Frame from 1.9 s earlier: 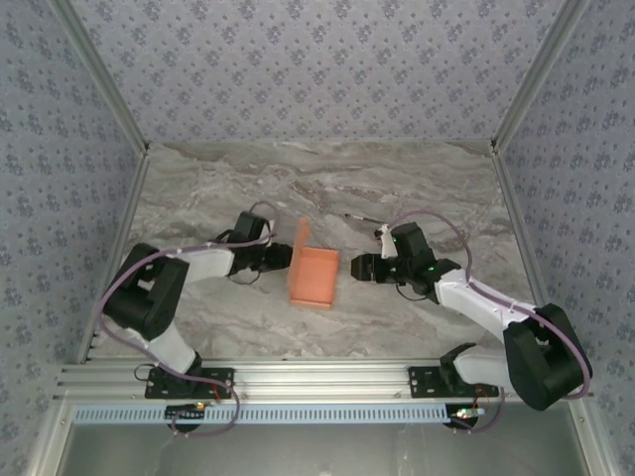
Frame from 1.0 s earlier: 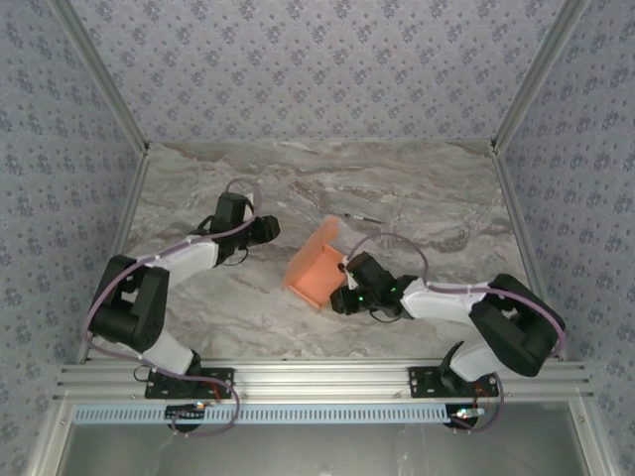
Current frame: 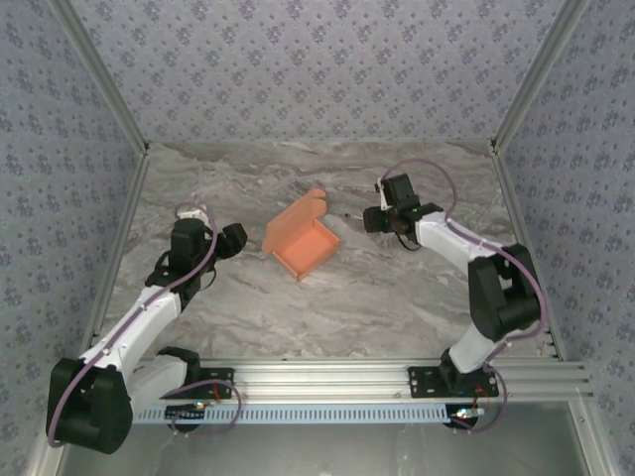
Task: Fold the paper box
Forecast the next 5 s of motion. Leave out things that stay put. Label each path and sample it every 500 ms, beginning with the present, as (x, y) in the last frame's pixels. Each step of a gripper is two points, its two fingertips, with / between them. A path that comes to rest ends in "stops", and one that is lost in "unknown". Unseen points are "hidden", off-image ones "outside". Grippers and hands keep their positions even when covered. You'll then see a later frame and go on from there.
thin dark pen: (364, 219) (364, 219) (364, 219) (367, 227) (337, 239) (310, 244) (307, 244) (307, 246) (307, 247) (305, 252) (305, 253)
robot's right gripper: (370, 219)/(389, 217) (362, 221)/(380, 215) (364, 223)/(374, 219) (372, 227)/(373, 227) (344, 239)/(345, 239) (307, 247)/(308, 248) (306, 247)/(308, 248) (307, 249)/(309, 250) (306, 249)/(309, 250) (304, 247)/(309, 250) (305, 233)/(318, 235)

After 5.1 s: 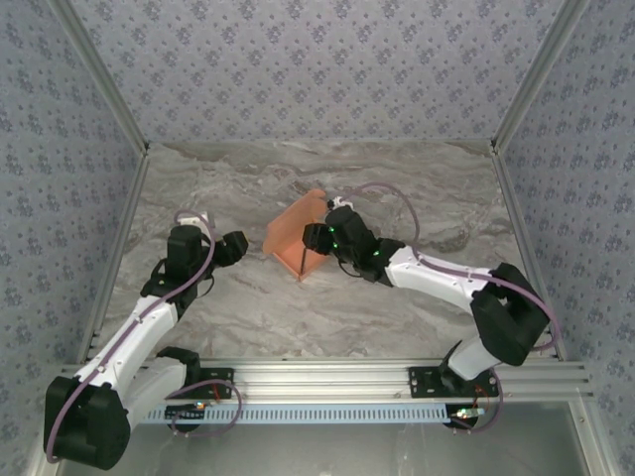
orange paper box: (300, 236) (300, 236) (300, 236) (300, 236) (300, 236) (309, 235) (319, 235) stops
thin dark pen: (305, 253) (305, 253) (305, 253) (304, 253) (302, 254) (308, 252) (319, 252) stops
robot's left gripper: (222, 242)/(242, 236) (229, 271)/(244, 265) (259, 275)/(269, 271) (266, 270)/(273, 267) (265, 262)/(272, 259) (268, 254)/(277, 251) (276, 248)/(288, 243) (267, 231)/(285, 229) (270, 227)/(289, 234) (282, 215)/(293, 221) (288, 219)/(291, 221)
robot's right gripper: (308, 231)/(322, 233) (337, 235)/(354, 235) (331, 233)/(346, 234) (326, 237)/(340, 238) (322, 245)/(335, 245) (327, 254)/(341, 255) (337, 259)/(352, 260) (364, 234)/(381, 230) (359, 224)/(373, 214) (347, 219)/(356, 211) (351, 217)/(357, 211)

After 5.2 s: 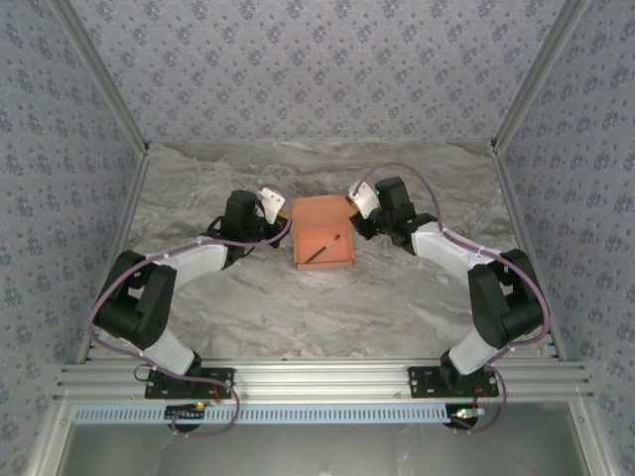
orange paper box: (323, 232) (324, 230) (322, 227) (321, 227) (321, 228) (319, 231) (318, 236) (317, 242) (317, 248) (317, 254) (317, 255)
robot's left gripper: (289, 220)/(291, 221) (291, 219)/(292, 219) (290, 216)/(291, 216) (292, 215)/(292, 215) (293, 218)/(293, 218) (291, 220)/(291, 220) (289, 225)/(289, 225) (288, 232)/(288, 232) (287, 236)/(287, 236) (288, 241)/(288, 241) (287, 242)/(287, 242)
robot's right gripper: (353, 216)/(356, 213) (353, 216)/(354, 215) (348, 214)/(349, 214) (347, 215)/(349, 214) (347, 214)/(349, 214) (345, 217)/(347, 217) (344, 223)/(346, 223) (343, 230)/(345, 230) (343, 237)/(344, 237) (343, 244)/(345, 244) (344, 247)/(347, 247)

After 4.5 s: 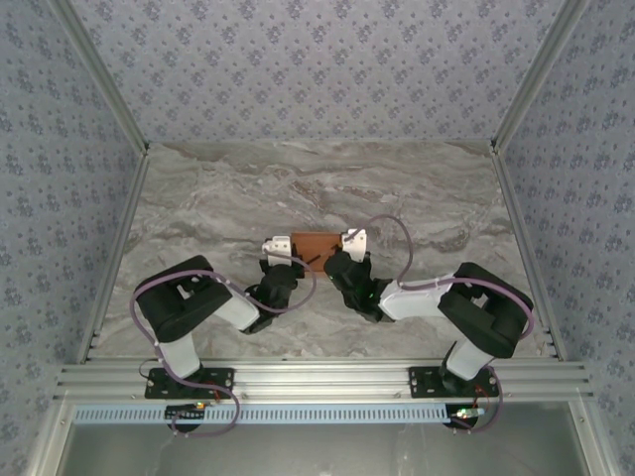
robot's right gripper: (344, 244)/(345, 244) (344, 247)/(347, 247) (345, 248)/(351, 248) (348, 238)/(359, 238) (356, 231)/(375, 226) (346, 232)/(359, 225) (345, 233)/(354, 227) (344, 239)/(352, 235) (348, 238)/(350, 236) (344, 234)/(345, 234) (343, 236)/(344, 236)

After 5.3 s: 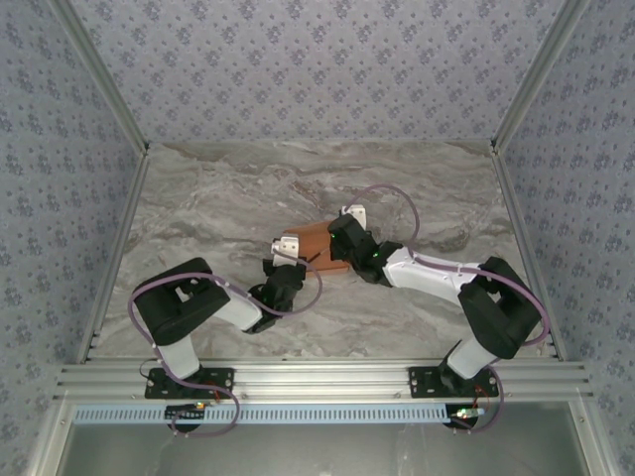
robot's left gripper: (289, 242)/(289, 242) (288, 243)/(288, 243) (286, 246)/(286, 246) (287, 249)/(287, 249) (288, 249)/(288, 249) (289, 249)/(289, 249) (289, 249)/(289, 249) (289, 249)/(289, 249) (289, 249)/(289, 249) (288, 250)/(289, 250) (286, 255)/(290, 255)
robot's right gripper: (342, 237)/(343, 237) (342, 241)/(343, 241) (341, 249)/(342, 249) (342, 252)/(345, 252) (341, 254)/(348, 254) (337, 248)/(354, 246) (349, 231)/(370, 227) (345, 212)/(364, 209) (335, 228)/(353, 223) (335, 235)/(352, 231) (333, 238)/(351, 234)

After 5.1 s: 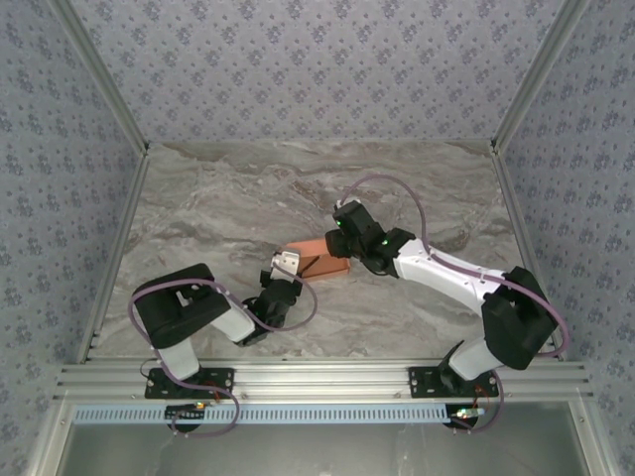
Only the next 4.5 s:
robot's left gripper: (286, 255)/(291, 256) (284, 255)/(294, 257) (278, 260)/(295, 264) (271, 269)/(294, 277) (262, 256)/(286, 264) (237, 251)/(252, 248) (262, 258)/(272, 255) (271, 254)/(280, 251) stops

